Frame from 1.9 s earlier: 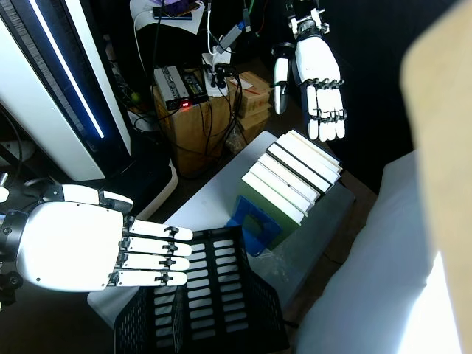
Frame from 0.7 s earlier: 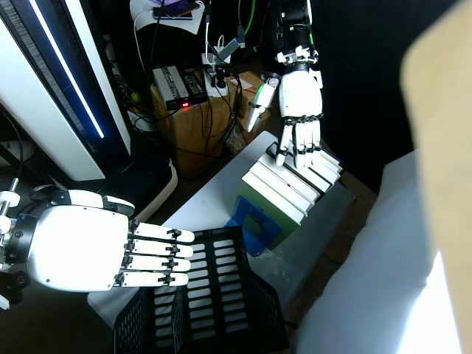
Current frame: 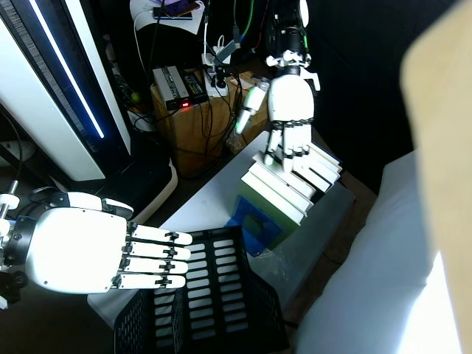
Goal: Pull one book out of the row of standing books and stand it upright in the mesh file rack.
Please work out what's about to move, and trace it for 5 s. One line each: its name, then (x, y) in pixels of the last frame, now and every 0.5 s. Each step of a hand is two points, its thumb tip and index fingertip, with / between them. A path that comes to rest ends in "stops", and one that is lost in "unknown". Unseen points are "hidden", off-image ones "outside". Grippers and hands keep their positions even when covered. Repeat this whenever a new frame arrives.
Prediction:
beige hardcover book: (274, 192) (259, 179) (254, 176) (249, 173) stops
left robot hand: (133, 211)/(192, 239) (131, 212)/(188, 242) (131, 212)/(188, 242) (130, 212)/(187, 243) (128, 204)/(187, 230) (151, 182)/(202, 196) (192, 153)/(229, 151) (217, 138)/(247, 128) (225, 134)/(257, 120) (227, 132)/(260, 117) (229, 130)/(263, 114)
right robot hand: (238, 133)/(268, 164) (214, 111)/(240, 145) (203, 101)/(227, 139) (192, 92)/(214, 132) (217, 86)/(241, 119) (258, 86)/(293, 108) (295, 89)/(340, 101) (297, 88)/(342, 98) (298, 86)/(340, 97) (300, 83)/(342, 93) (302, 80)/(344, 89)

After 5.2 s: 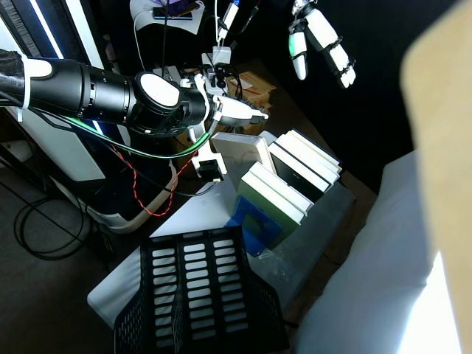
left robot hand: (229, 129)/(264, 113) (228, 129)/(263, 113) (228, 140)/(260, 129) (227, 141)/(265, 127) (226, 143)/(265, 128) (222, 147)/(261, 132) (218, 150)/(257, 136) (216, 153)/(256, 138) (214, 156)/(256, 140) (211, 161)/(256, 144) (211, 165)/(259, 145)
right robot hand: (302, 79)/(345, 87) (301, 79)/(347, 86) (302, 78)/(347, 85) (302, 78)/(348, 84) (303, 76)/(350, 82) (305, 75)/(351, 81) (308, 74)/(352, 80) (312, 75)/(356, 82) (316, 78)/(362, 85) (319, 82)/(368, 89) (325, 83)/(376, 91)

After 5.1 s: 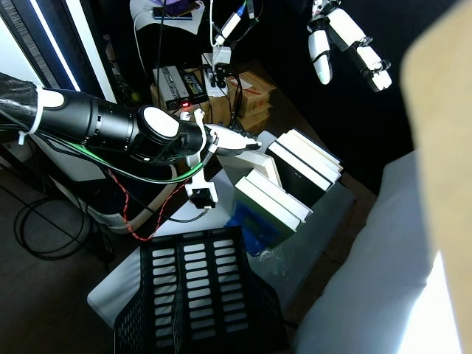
beige hardcover book: (252, 181) (251, 181) (251, 181) (252, 182) (253, 182) (255, 183) (260, 185) (274, 185) (296, 194) (320, 215) (333, 232)
grey-green patterned book: (270, 208) (268, 209) (268, 209) (268, 210) (268, 211) (267, 212) (267, 212) (269, 210) (270, 207) (272, 201) (274, 197)
left robot hand: (211, 166)/(260, 145) (221, 165)/(251, 150) (221, 165)/(251, 150) (220, 165)/(250, 150) (220, 164)/(251, 149) (222, 162)/(252, 149) (228, 163)/(260, 150) (238, 162)/(275, 152) (253, 168)/(297, 159) (275, 176)/(321, 168) (286, 184)/(335, 173)
right robot hand: (326, 83)/(378, 91) (327, 82)/(379, 88) (327, 83)/(381, 88) (326, 83)/(379, 89) (327, 85)/(378, 92) (328, 88)/(381, 94) (326, 91)/(378, 98) (324, 94)/(376, 102) (321, 97)/(373, 106) (317, 102)/(368, 112) (315, 104)/(364, 115)

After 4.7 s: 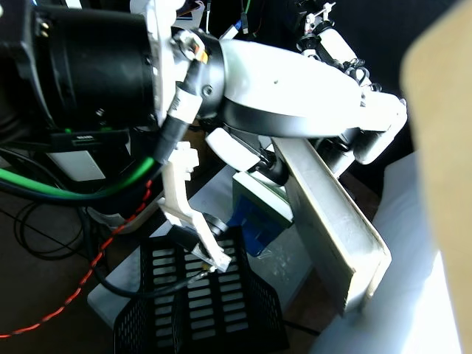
beige hardcover book: (328, 225) (336, 236) (344, 248) (335, 260) (301, 275) (267, 289) (253, 291) (253, 284) (257, 282) (258, 275) (259, 268)
left robot hand: (284, 179)/(330, 171) (288, 187)/(339, 175) (291, 196)/(348, 178) (283, 206)/(342, 188) (257, 219)/(310, 205) (231, 232)/(279, 222) (222, 237)/(265, 230) (223, 237)/(263, 233) (229, 232)/(269, 225) (230, 222)/(270, 216) (231, 212)/(272, 207)
right robot hand: (316, 104)/(366, 114) (315, 105)/(363, 116) (313, 105)/(361, 118) (312, 106)/(359, 120) (310, 106)/(357, 121) (308, 107)/(356, 121) (307, 107)/(355, 121) (306, 108)/(354, 121) (308, 105)/(358, 118) stops

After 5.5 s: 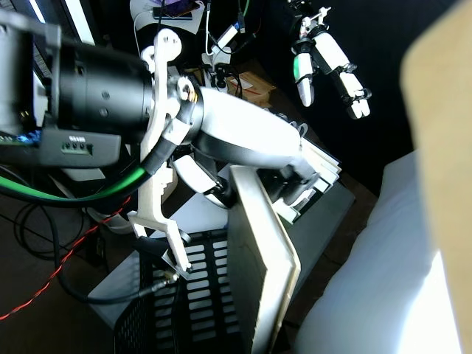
beige hardcover book: (260, 262) (247, 250) (234, 238) (229, 239) (231, 253) (229, 262) (226, 269) (227, 276) (235, 286) (239, 294) (241, 302)
left robot hand: (232, 202)/(273, 198) (222, 198)/(261, 196) (212, 195)/(249, 195) (213, 205)/(247, 205) (217, 221)/(250, 223) (219, 230)/(251, 233) (219, 237)/(251, 241) (223, 245)/(255, 248) (232, 255)/(264, 255) (235, 264)/(267, 263) (234, 273)/(265, 270)
right robot hand: (308, 106)/(356, 118) (307, 106)/(356, 118) (307, 106)/(355, 117) (307, 105)/(354, 117) (306, 105)/(353, 117) (307, 102)/(356, 112) (308, 98)/(359, 107) (308, 95)/(361, 103) stops

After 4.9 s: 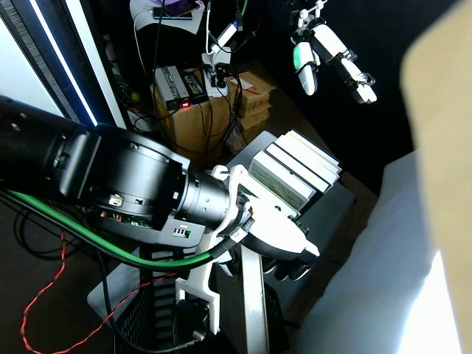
beige hardcover book: (242, 300) (236, 309) (232, 297) (231, 282) (234, 287) stops
left robot hand: (235, 271)/(266, 268) (228, 280)/(260, 278) (222, 284)/(263, 287) (218, 283)/(272, 289) (213, 282)/(277, 287) (211, 272)/(283, 263) (227, 237)/(306, 236) (225, 215)/(302, 230) (205, 201)/(278, 218) (187, 174)/(260, 187) (169, 147)/(242, 156)
right robot hand: (310, 94)/(364, 103) (310, 95)/(363, 103) (309, 96)/(361, 105) (308, 97)/(360, 106) (308, 98)/(360, 107) (308, 98)/(360, 106) (308, 98)/(360, 107) (304, 98)/(355, 109) (296, 91)/(350, 107) (285, 74)/(344, 99) (274, 57)/(339, 92)

